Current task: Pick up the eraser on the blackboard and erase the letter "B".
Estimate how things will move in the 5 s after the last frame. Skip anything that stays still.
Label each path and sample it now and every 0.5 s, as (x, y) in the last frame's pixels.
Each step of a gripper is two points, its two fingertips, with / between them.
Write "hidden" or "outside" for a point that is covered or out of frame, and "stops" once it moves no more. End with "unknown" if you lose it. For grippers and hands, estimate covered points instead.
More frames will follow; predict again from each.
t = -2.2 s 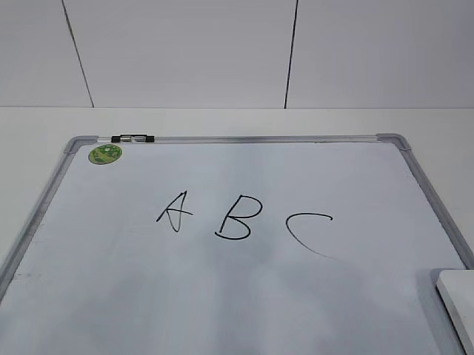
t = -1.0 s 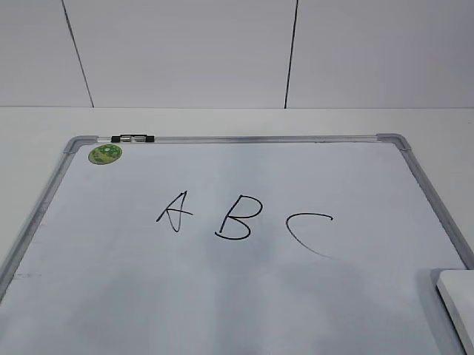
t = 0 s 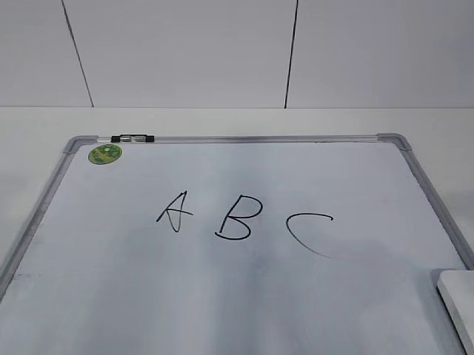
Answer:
robot's left gripper: outside outside (6, 190)/(39, 189) (31, 192)/(62, 189) (46, 211)/(76, 208) (49, 213)/(78, 210) (52, 223)/(81, 221) (57, 224)/(83, 222) (65, 227)/(89, 228) (67, 227)/(82, 228) (67, 227)/(81, 228)

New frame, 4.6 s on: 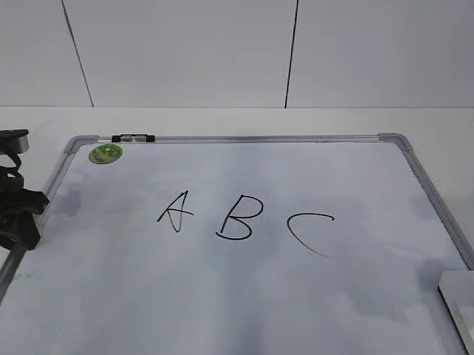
white eraser with black felt: (473, 314) (473, 314) (473, 314) (473, 314) (473, 299) (425, 252) (361, 200) (290, 192) (262, 197) (255, 206) (257, 207)
robot's right gripper: outside outside (468, 353)/outside (472, 349)/outside outside (435, 276)/outside (338, 208)/(382, 209) (262, 201)/(301, 191) (232, 193)/(268, 180) (237, 217)/(271, 203) (242, 216)/(275, 202)

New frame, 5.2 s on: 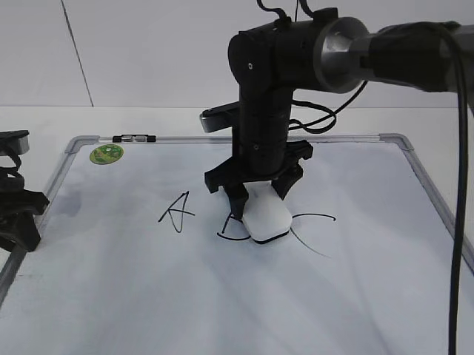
white eraser with black felt: (257, 207) (250, 212) (239, 219) (246, 215) (240, 199) (237, 193) (251, 190) (263, 187) (266, 191) (258, 194) (253, 195)
gray-framed whiteboard: (239, 250) (238, 251) (240, 250) (244, 247) stops
robot's left gripper: (66, 230)/(81, 230) (66, 231)/(81, 231) (65, 231)/(80, 232) (66, 232)/(81, 233) (64, 232)/(79, 232) (70, 233)/(73, 233) (68, 234)/(71, 234) stops
robot's right gripper: (239, 218)/(272, 204) (230, 223)/(264, 208) (215, 233)/(250, 217) (231, 222)/(266, 208) (219, 203)/(256, 193) (214, 196)/(252, 188) (226, 193)/(264, 190) (245, 184)/(282, 181) (245, 195)/(281, 190) (224, 207)/(260, 199) (211, 213)/(248, 205)

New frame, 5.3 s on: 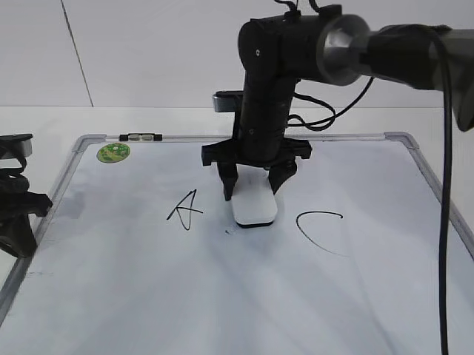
white eraser with black felt: (251, 195) (262, 191) (247, 199) (230, 208) (234, 207) (245, 197) (249, 187) (245, 189) (242, 197) (239, 204) (239, 205)
robot's right gripper: (234, 199)/(270, 194) (248, 193)/(283, 189) (231, 199)/(267, 195) (206, 210)/(244, 206) (200, 214)/(239, 209) (225, 203)/(262, 195) (229, 184)/(266, 176) (224, 188)/(261, 179) (219, 199)/(255, 187) (217, 207)/(254, 195) (213, 210)/(250, 199)

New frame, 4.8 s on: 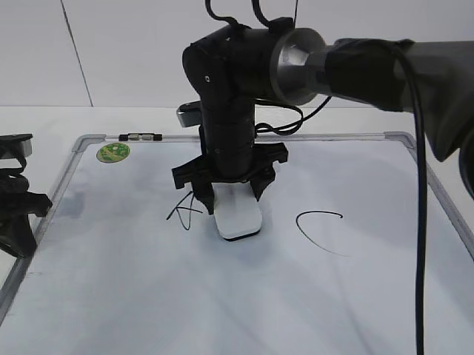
white eraser with black felt: (236, 208) (243, 200) (236, 206) (247, 184) (295, 163) (397, 184) (450, 201) (454, 216) (442, 226) stops
robot's right gripper: (213, 210)/(250, 199) (224, 201)/(260, 188) (216, 208)/(253, 196) (213, 201)/(250, 189) (264, 141)/(304, 136) (369, 179)/(414, 172) (431, 199)/outside (430, 222)/(472, 219) (428, 237)/(467, 232) (426, 239)/(469, 234) (419, 227)/(466, 222)

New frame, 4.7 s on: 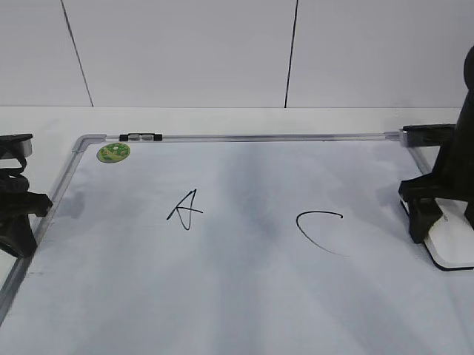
robot's left gripper: (65, 235)/(68, 235) (51, 236)/(77, 238) (29, 192)/(68, 193) outside/(19, 104) outside outside outside outside outside outside outside
robot's right gripper: (422, 243)/(469, 238) (422, 219)/(469, 213) (429, 189)/outside (467, 68)/outside outside outside outside outside outside stops

